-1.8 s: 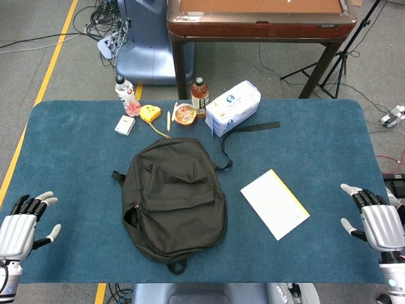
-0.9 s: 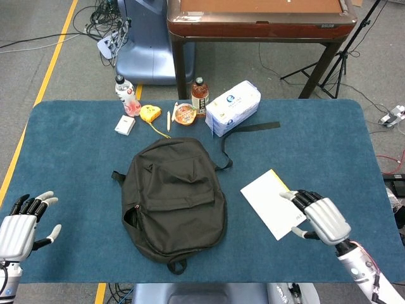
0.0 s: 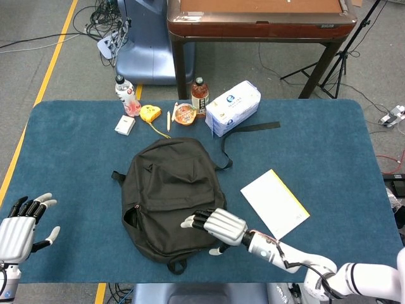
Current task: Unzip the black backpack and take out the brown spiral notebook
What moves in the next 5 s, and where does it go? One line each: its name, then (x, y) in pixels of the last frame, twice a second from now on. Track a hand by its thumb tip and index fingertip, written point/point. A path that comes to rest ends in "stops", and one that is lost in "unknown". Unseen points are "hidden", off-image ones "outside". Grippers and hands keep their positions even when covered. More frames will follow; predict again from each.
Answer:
left robot hand: (59, 227)/(56, 201) (57, 229)/(54, 203) (55, 229)/(53, 204) (56, 229)/(53, 204) (56, 230)/(53, 205) (57, 228)/(54, 203) (69, 218)/(69, 196) (106, 218)/(108, 203) (135, 226)/(140, 214) (149, 227)/(153, 216) (150, 227)/(166, 211)
right robot hand: (209, 252)/(181, 225) (194, 257)/(164, 231) (191, 247)/(165, 217) (185, 237)/(166, 215) (181, 231)/(170, 217) (181, 225)/(174, 215) (184, 200)/(179, 191) (184, 184)/(179, 174) (177, 179)/(173, 169) (173, 175)/(168, 165) (172, 174)/(167, 164)

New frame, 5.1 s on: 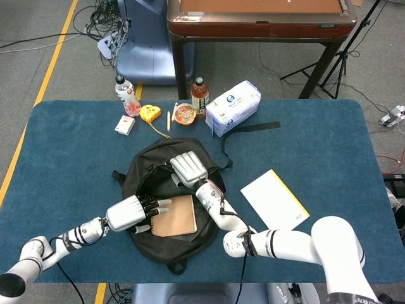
brown spiral notebook: (173, 214) (173, 214) (173, 214) (173, 214) (176, 213) (181, 210) (184, 208) (184, 210) (176, 223) (137, 199) (118, 181)
left robot hand: (150, 227)/(169, 210) (148, 228)/(168, 216) (152, 226)/(171, 213) (154, 226)/(174, 213) (158, 225)/(176, 211) (163, 222)/(175, 210) (166, 219)/(175, 212) (165, 218)/(171, 215) (158, 220)/(165, 217) (127, 195)/(131, 186) (111, 174)/(116, 165)
right robot hand: (172, 174)/(166, 164) (173, 176)/(168, 165) (175, 176)/(170, 166) (176, 177)/(170, 167) (177, 175)/(172, 165) (179, 172)/(175, 162) (182, 169)/(177, 159) (184, 169)/(180, 159) (186, 169)/(183, 160) (188, 179)/(184, 169) (204, 211)/(185, 186)

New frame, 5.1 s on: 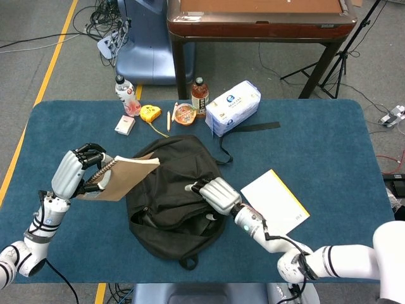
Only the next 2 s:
brown spiral notebook: (116, 179) (126, 173) (148, 189) (154, 206) (154, 206)
left robot hand: (109, 172)/(114, 162) (130, 167)/(132, 159) (156, 194)/(161, 178) (141, 197)/(145, 157) (93, 189)/(90, 160)
right robot hand: (206, 216)/(185, 189) (239, 205)/(218, 166) (279, 191)/(268, 147) (305, 192)/(301, 150) (321, 198)/(318, 179)

